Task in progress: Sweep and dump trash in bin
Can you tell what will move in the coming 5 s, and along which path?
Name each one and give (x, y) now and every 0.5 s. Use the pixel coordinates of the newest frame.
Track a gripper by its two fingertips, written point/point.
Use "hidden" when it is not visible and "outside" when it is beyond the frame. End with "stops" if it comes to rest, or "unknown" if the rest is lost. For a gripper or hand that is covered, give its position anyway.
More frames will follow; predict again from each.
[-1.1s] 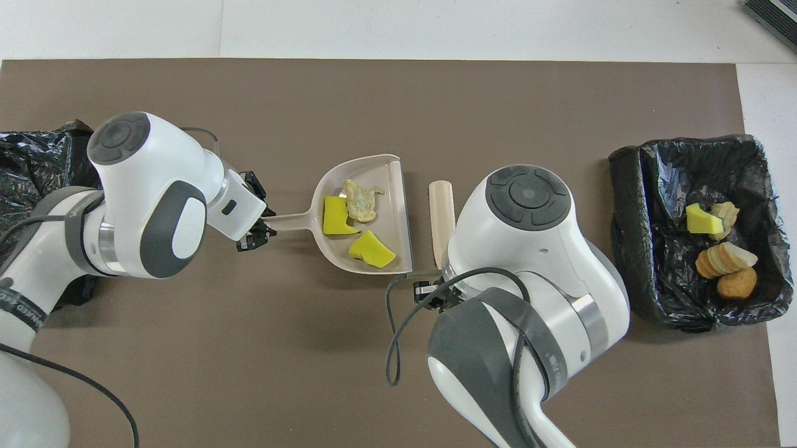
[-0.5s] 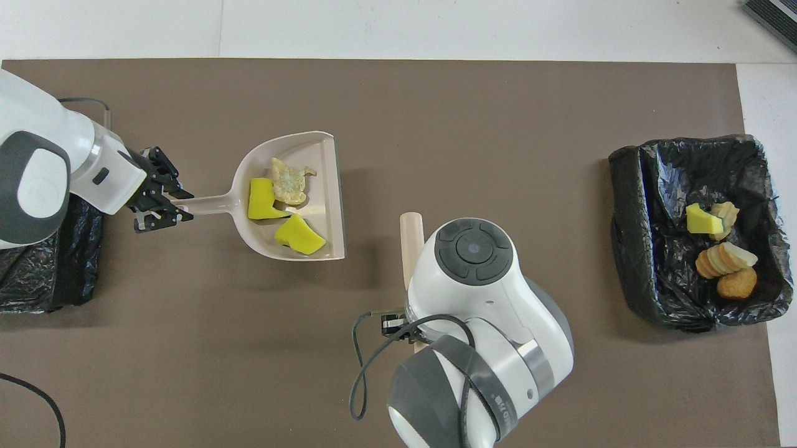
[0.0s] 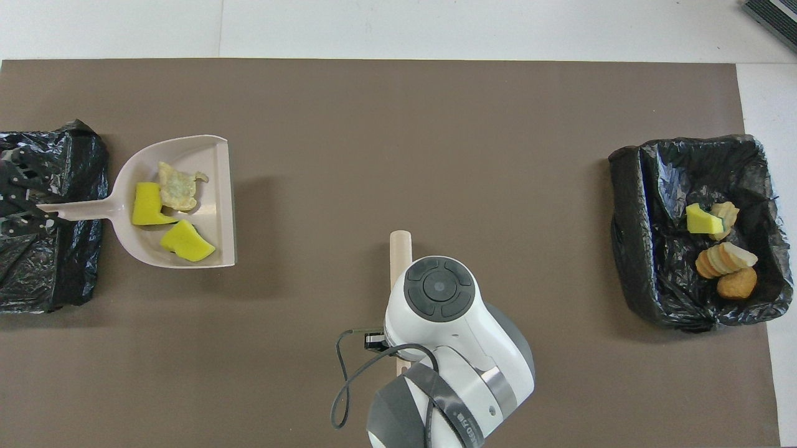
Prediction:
beige dustpan: (162, 203) (56, 210) (0, 221) (0, 214) hidden hidden (37, 197) (143, 195) (280, 199) (369, 176) (398, 175)
yellow sponge piece: (149, 204) (44, 213) hidden hidden (3, 203) (0, 214) hidden (0, 214) hidden (0, 214) (0, 214)
yellow sponge piece: (187, 241) (80, 251) (10, 261) hidden hidden hidden hidden hidden hidden hidden hidden
tan pastry scrap: (178, 187) (69, 197) (1, 206) (14, 205) (41, 204) (41, 204) (41, 204) (41, 204) hidden (41, 204) (41, 204)
robot's left gripper: (54, 221)/(55, 203) outside outside outside outside outside outside (32, 221)/(26, 199) (205, 252)/(191, 236) (329, 244)/(312, 235) (387, 223)/(370, 219)
robot's right gripper: (410, 349)/(397, 349) (410, 359)/(397, 359) (410, 357)/(396, 357) (420, 348)/(383, 351) (458, 290)/(409, 294) (501, 239)/(450, 237) (548, 202)/(491, 202) (599, 183)/(541, 189) (731, 186)/(662, 194) (789, 204)/(719, 205) (788, 207)/(719, 208)

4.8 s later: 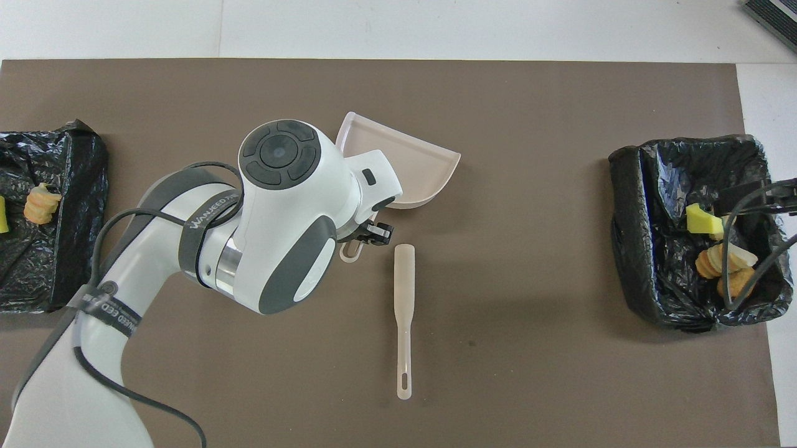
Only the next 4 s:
beige dustpan: (394, 171) (403, 179) (409, 186) stops
robot's left gripper: (368, 235)/(351, 230) (397, 225)/(380, 224) (414, 243)/(391, 243) (381, 202)/(333, 207) (307, 172)/(256, 174) (204, 155)/(151, 150) (111, 176)/(46, 169) (70, 210)/outside (73, 212)/(2, 210)

